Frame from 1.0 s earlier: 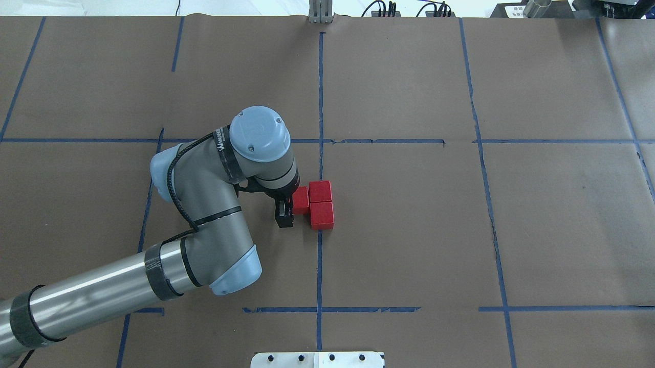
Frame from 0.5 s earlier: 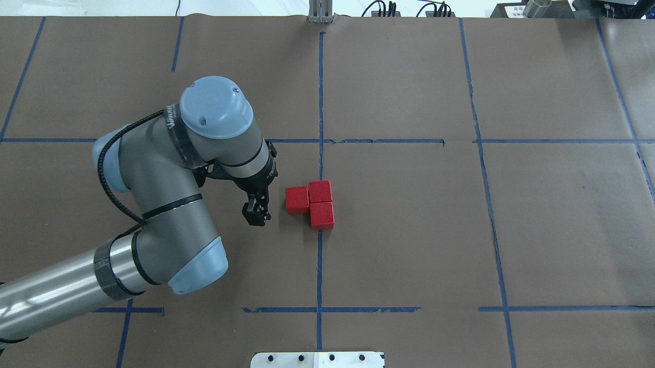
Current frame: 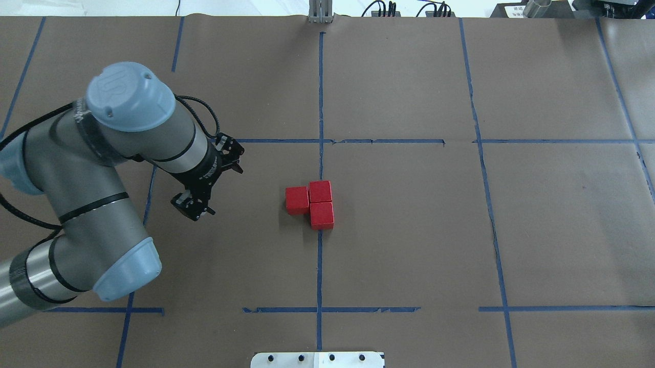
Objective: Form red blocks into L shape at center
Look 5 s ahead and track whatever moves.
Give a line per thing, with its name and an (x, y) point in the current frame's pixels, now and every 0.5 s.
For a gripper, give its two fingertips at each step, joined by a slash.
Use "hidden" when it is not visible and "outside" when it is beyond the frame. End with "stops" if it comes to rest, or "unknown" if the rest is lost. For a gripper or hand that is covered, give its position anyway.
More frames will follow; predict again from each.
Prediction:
robot's left gripper: (213, 211)/(238, 174) (122, 200)/(163, 173) (2, 179)/(51, 170) outside outside outside outside stops

